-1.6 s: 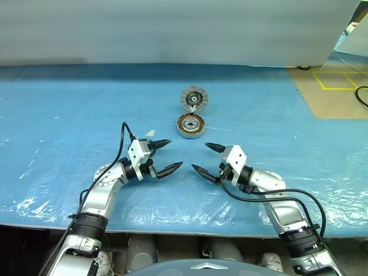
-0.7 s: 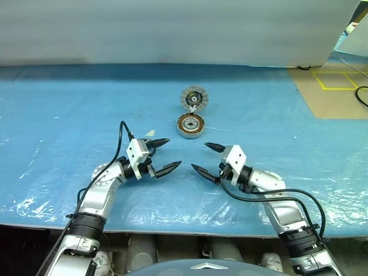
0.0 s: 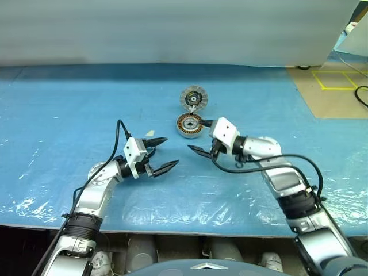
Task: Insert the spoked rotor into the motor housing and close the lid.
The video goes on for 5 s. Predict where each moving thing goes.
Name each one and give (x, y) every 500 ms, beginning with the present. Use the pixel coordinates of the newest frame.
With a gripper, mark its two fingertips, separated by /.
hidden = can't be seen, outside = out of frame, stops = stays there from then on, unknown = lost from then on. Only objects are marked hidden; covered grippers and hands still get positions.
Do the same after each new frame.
motor housing with copper coils: (190, 125) (190, 126) (190, 126) (191, 126) (191, 126) (191, 126) (191, 127) (191, 133) (188, 152) (188, 159) (190, 155)
round grey lid with circuit board: (194, 99) (194, 100) (194, 101) (195, 100) (195, 99) (196, 100) (197, 100) (195, 108) (190, 134) (190, 138) (199, 127)
right gripper: (198, 121)/(187, 145) (194, 122)/(187, 141) (190, 122)/(187, 137) (189, 124)/(188, 137) (190, 125)/(189, 138) (190, 127)/(188, 138) (190, 128)/(188, 136) (190, 134)/(188, 143) (189, 156)/(187, 166) (187, 164)/(186, 174) (191, 156)/(191, 166)

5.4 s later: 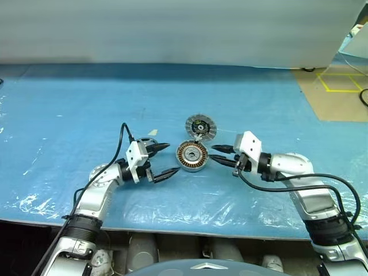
small metal washer: hidden (242, 166) (239, 164) (238, 162) (233, 159) (229, 155) (217, 144) (200, 147) (193, 152) stops
right gripper: (211, 147)/(208, 156) (241, 162)/(236, 167) (244, 163)/(239, 168) (243, 161)/(237, 166) (237, 158)/(231, 163) (232, 153)/(227, 158) (220, 140)/(215, 147) (202, 143)/(198, 151) (196, 148)/(192, 155) stops

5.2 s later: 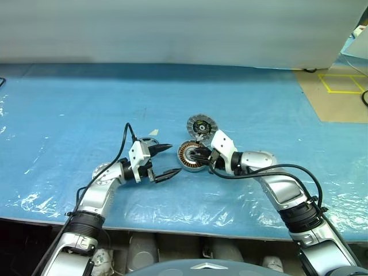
left gripper: (173, 145)/(182, 169) (173, 145)/(182, 169) (173, 145)/(182, 169) (173, 145)/(182, 169) (173, 145)/(182, 169) (173, 146)/(182, 169) (173, 146)/(182, 169) (174, 147)/(183, 169) (173, 136)/(182, 158) (163, 126)/(170, 147) (155, 121)/(158, 140)

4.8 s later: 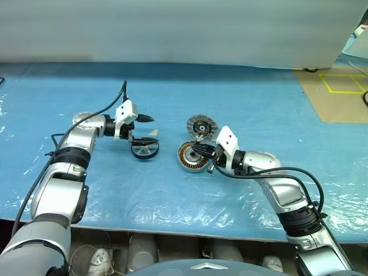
spoked rotor: (145, 148) (145, 148) (146, 148) (146, 148) (146, 147) (147, 147) (149, 145) (149, 145) (151, 145) stops
left gripper: (155, 120)/(159, 141) (157, 121)/(156, 139) (142, 134)/(139, 144) (143, 141)/(138, 150) (145, 140)/(141, 149) (148, 140)/(145, 149) (149, 139)/(147, 150) (148, 140)/(147, 150) (151, 136)/(148, 149) (154, 132)/(149, 148) (158, 134)/(148, 150)
right gripper: (192, 145)/(191, 148) (189, 152)/(189, 155) (179, 156)/(178, 159) (177, 155)/(176, 158) (179, 155)/(179, 158) (181, 156)/(180, 158) stops

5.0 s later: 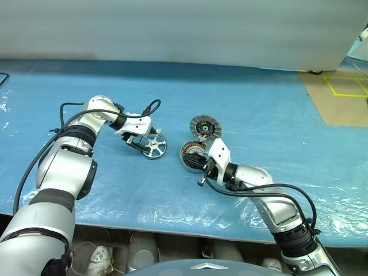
spoked rotor: (153, 145) (151, 144) (153, 143) (152, 144) (151, 144) (154, 143) (174, 131) (189, 140) (191, 145) (194, 147) (199, 152)
left gripper: (158, 135)/(148, 150) (160, 134)/(150, 149) (160, 130)/(155, 146) (157, 135)/(151, 150) (155, 137)/(152, 150) (156, 137)/(155, 147) (174, 125)/(173, 134) (188, 134)/(186, 143) (191, 139)/(188, 147) (193, 140)/(191, 149) (192, 141)/(187, 156)
right gripper: (183, 155)/(182, 158) (183, 156)/(183, 159) (183, 156)/(183, 159) (184, 157)/(183, 160) (184, 158)/(183, 160) (190, 152)/(190, 155) (214, 150)/(214, 153) stops

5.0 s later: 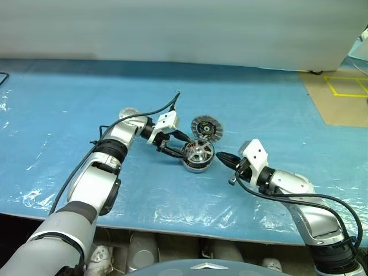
spoked rotor: (199, 152) (197, 154) (197, 155) (197, 155) (197, 156) (199, 157) (201, 157) stops
left gripper: (191, 141)/(186, 157) (192, 135)/(189, 155) (197, 145)/(197, 149) (196, 148)/(196, 152) (193, 151)/(192, 155) (197, 152)/(196, 156) (204, 151)/(203, 155) (205, 153)/(204, 157) (204, 157)/(203, 160) (203, 160)/(203, 164) (212, 159)/(212, 163)

